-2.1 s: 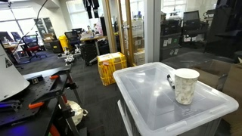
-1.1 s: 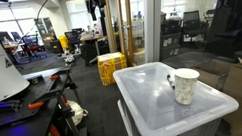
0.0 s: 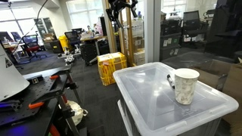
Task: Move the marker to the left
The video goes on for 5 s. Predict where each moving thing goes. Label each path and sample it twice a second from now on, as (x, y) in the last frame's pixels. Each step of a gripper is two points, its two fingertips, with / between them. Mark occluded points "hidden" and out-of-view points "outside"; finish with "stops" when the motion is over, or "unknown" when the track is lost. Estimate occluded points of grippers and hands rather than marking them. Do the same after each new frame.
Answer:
gripper: (136, 17)/(121, 27) (147, 22)/(130, 31) (154, 29)/(137, 37) (157, 32)/(140, 39) (159, 41)/(142, 47) (164, 49)/(147, 54) (171, 52)/(155, 56) (174, 56)/(157, 60) (173, 63)/(157, 66) (174, 67)/(158, 70) (174, 72)/(158, 73)

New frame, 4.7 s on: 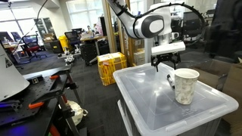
black and white marker: (171, 82) (171, 82) (171, 82) (171, 82) (171, 82) (171, 82) (171, 82) (171, 82) (171, 80) (171, 78) (168, 73)
gripper: (174, 69)/(158, 71) (174, 73)/(158, 74) (174, 76)/(159, 77) (175, 78)/(160, 78) (175, 78)/(160, 79) (176, 79)/(162, 80) (177, 80)/(163, 82) (174, 82)/(166, 83) (172, 82)/(169, 82) (172, 78)/(169, 78) (172, 71)/(169, 71)

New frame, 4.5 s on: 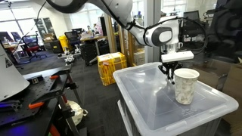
black and white marker: (171, 78) (169, 73) (166, 68) (162, 66) (157, 66) (153, 66) (148, 67) (145, 65) (144, 62) (143, 61) (143, 60)
gripper: (172, 78)/(169, 79) (172, 71)/(170, 72) (169, 67)/(166, 68) (165, 66)/(162, 66) (159, 67)/(157, 67) (153, 68)/(151, 68) (150, 68)/(147, 69) (147, 66)/(145, 66) (146, 61)/(144, 61) (146, 60)/(144, 60) (144, 61)/(143, 60)

